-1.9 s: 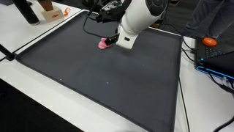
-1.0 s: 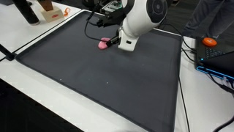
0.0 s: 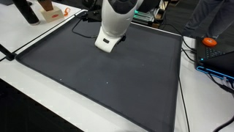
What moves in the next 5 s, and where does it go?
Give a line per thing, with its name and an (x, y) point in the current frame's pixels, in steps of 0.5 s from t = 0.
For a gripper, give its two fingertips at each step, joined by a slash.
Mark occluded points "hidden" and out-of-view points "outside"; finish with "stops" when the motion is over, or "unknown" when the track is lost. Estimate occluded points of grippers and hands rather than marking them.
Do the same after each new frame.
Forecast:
gripper: (101, 47)/(116, 43) (95, 46)/(110, 46) (87, 44)/(100, 48) (81, 41)/(90, 48) (84, 34)/(87, 43) (92, 34)/(90, 42) (99, 33)/(93, 40) (101, 33)/(94, 40) (103, 33)/(96, 39) stops

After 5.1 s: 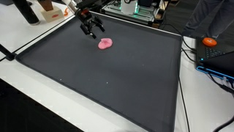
gripper: (104, 32)/(97, 38) (102, 32)/(95, 39) (100, 31)/(93, 38) (98, 26)/(91, 33) (99, 18)/(92, 26) (102, 14)/(95, 21) (104, 18)/(97, 27) (109, 31)/(103, 40) (108, 38)/(103, 46) (107, 43)/(105, 46) (105, 44)/(105, 45)

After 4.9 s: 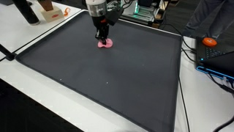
gripper: (106, 44)/(105, 45) (105, 44)/(105, 44) (106, 43)/(104, 45) (107, 37)/(102, 45) (103, 31)/(96, 38) (100, 28)/(92, 35) (99, 29)/(91, 36) (99, 30)/(92, 36) (98, 31)/(91, 37) (95, 34)/(90, 42) (94, 35)/(94, 44)

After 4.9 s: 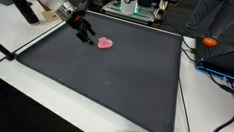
gripper: (94, 35)/(93, 44) (93, 36)/(97, 45) (94, 39)/(104, 47) (95, 41)/(109, 46) (96, 43)/(111, 45) (98, 44)/(112, 43) (100, 43)/(114, 41) (100, 41)/(114, 39) (100, 36)/(115, 35) (96, 35)/(113, 36) (94, 29)/(111, 32)

